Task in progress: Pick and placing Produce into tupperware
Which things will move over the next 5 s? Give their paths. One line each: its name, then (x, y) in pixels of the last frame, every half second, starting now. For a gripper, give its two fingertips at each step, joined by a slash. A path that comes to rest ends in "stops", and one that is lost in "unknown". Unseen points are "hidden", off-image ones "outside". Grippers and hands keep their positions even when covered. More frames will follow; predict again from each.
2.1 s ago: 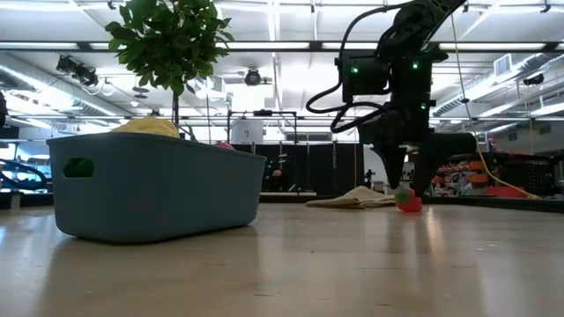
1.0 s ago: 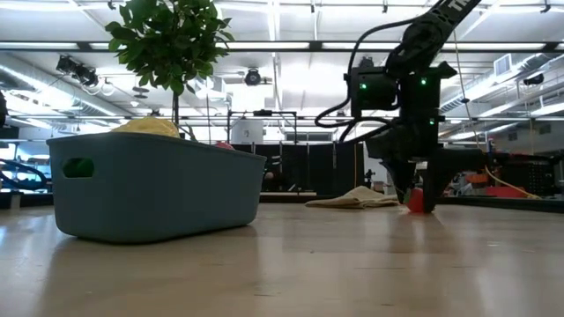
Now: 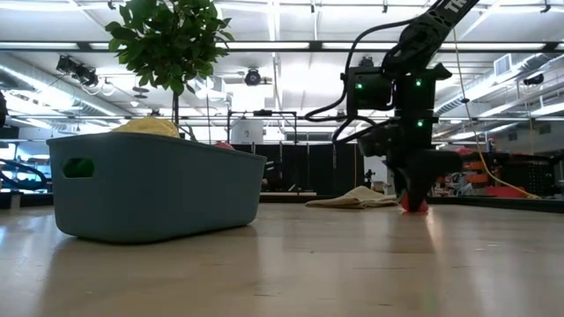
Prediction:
red toy strawberry: (414, 201) (397, 199) (324, 119) (251, 39) (214, 94) (210, 135) (199, 142) hidden hidden hidden hidden
robot's right gripper: (412, 210)/(403, 203) (394, 208)/(384, 201) (279, 94)/(280, 100) (240, 24)/(243, 43) (197, 84)/(206, 97) (196, 121)/(205, 129) (195, 121)/(208, 133) (273, 52)/(274, 76) outside outside/(461, 15) outside

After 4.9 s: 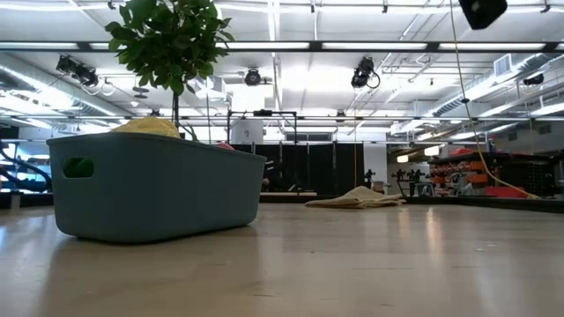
robot's left gripper: outside outside (154, 0)/outside (158, 49)/(154, 39) (152, 31)/(149, 21) (142, 35)/(139, 25) (146, 55)/(142, 46) (146, 56)/(142, 47) (146, 76)/(143, 68) stops
robot's right gripper: outside outside outside/(480, 16) outside/(480, 18) outside/(479, 25) outside/(477, 25) (501, 0)/(466, 35) (497, 24)/(462, 60) (493, 29)/(460, 63) (492, 40)/(459, 70) (491, 54)/(457, 80)

